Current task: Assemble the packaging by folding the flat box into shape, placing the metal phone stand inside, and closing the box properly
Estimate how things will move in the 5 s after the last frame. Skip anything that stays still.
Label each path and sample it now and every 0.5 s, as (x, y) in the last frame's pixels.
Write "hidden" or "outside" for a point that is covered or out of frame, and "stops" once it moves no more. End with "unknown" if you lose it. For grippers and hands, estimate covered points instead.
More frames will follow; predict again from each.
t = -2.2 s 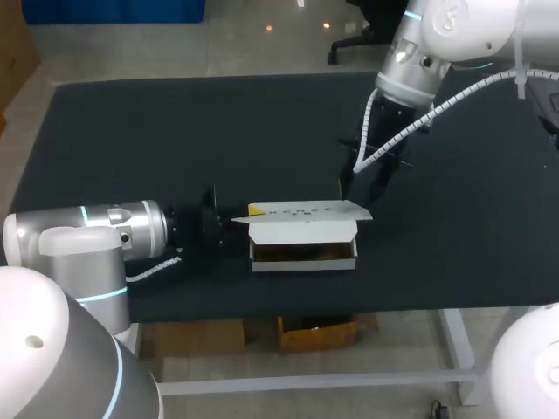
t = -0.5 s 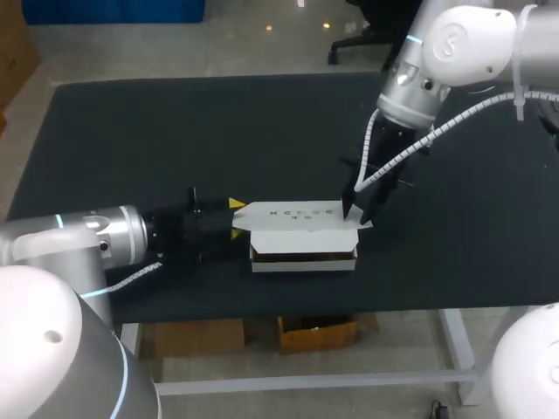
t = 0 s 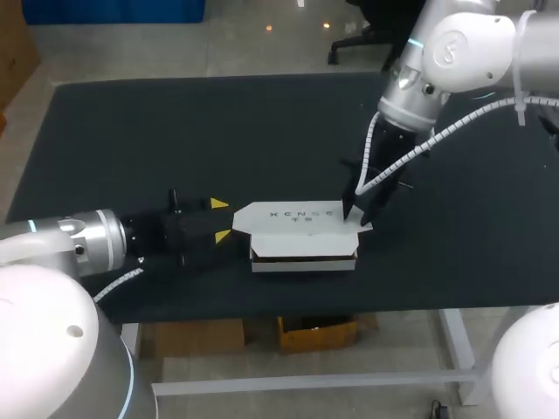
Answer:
robot's left gripper: (223, 218) (210, 205) (206, 192) (211, 188) (223, 178) (234, 177) (236, 186) (240, 186) (246, 200) (249, 199) (253, 218)
robot's right gripper: (359, 217) (359, 223) (358, 225) (356, 227) (357, 230) (357, 232) stops

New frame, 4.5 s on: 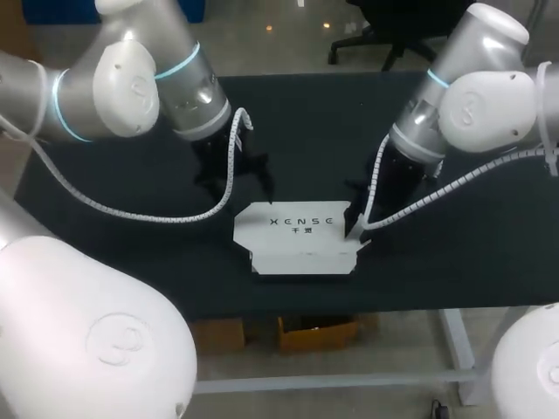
robot's left gripper: (249, 199) (253, 218) (252, 227) (254, 226) (255, 227) (249, 229) (249, 233) stops

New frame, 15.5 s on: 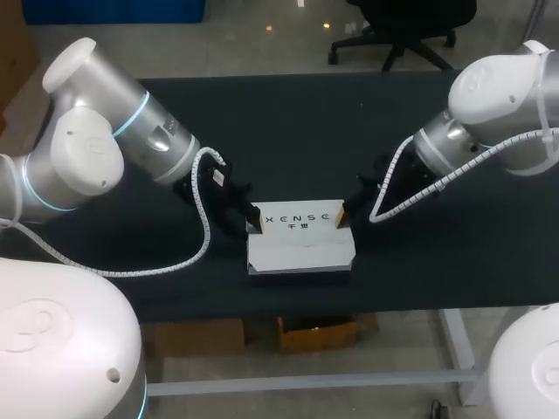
robot's left gripper: (251, 228) (252, 226) (253, 221) (253, 221) (253, 218) (251, 214) (252, 212) (252, 209) (253, 208) (253, 204) (253, 198)
robot's right gripper: (350, 228) (350, 227) (352, 224) (352, 222) (352, 219) (350, 217) (351, 213) (351, 211) (351, 208) (351, 204) (349, 201)

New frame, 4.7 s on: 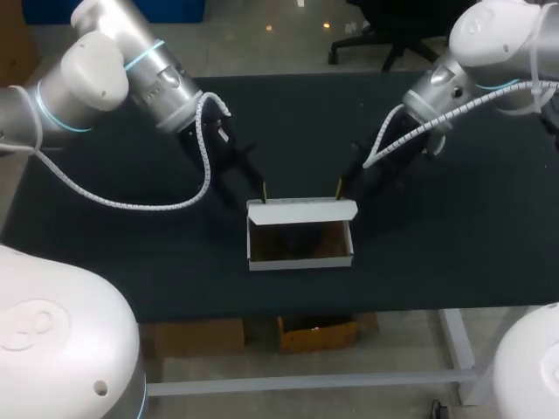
robot's left gripper: (253, 202) (253, 195) (254, 192) (255, 195) (254, 197) (253, 203) (251, 206) (249, 206) (248, 208) (246, 199) (245, 189)

